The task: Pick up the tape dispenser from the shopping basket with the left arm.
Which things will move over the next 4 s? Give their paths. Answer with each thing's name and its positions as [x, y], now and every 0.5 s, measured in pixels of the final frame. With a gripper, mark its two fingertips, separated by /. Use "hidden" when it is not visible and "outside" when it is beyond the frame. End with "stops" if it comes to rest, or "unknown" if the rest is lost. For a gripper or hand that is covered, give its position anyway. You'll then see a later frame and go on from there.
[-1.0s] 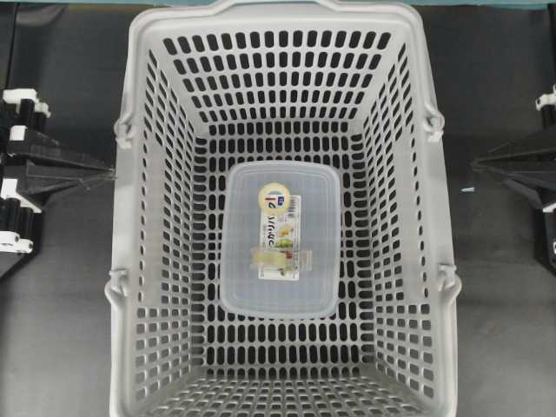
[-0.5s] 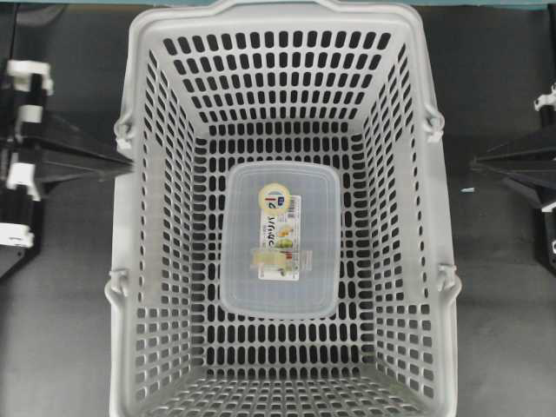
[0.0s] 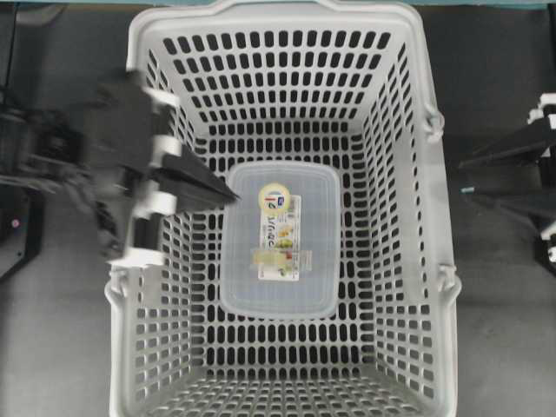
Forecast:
clear tape dispenser: [281, 260] [281, 260] [281, 260] [289, 244] [293, 220] [292, 212] [293, 214] [293, 217] [297, 225]
left gripper: [238, 196]/[237, 202] [270, 211]/[271, 253] [279, 236]/[279, 272] [280, 229]/[280, 257] [280, 204]/[280, 235] [278, 197]/[278, 229] [278, 198]/[278, 230] [279, 202]/[279, 233] [282, 210]/[282, 240]
right gripper: [459, 165]/[464, 195] [465, 156]/[473, 202] [467, 152]/[476, 204] [468, 152]/[477, 204] [469, 151]/[477, 204] [471, 150]/[479, 203] stops

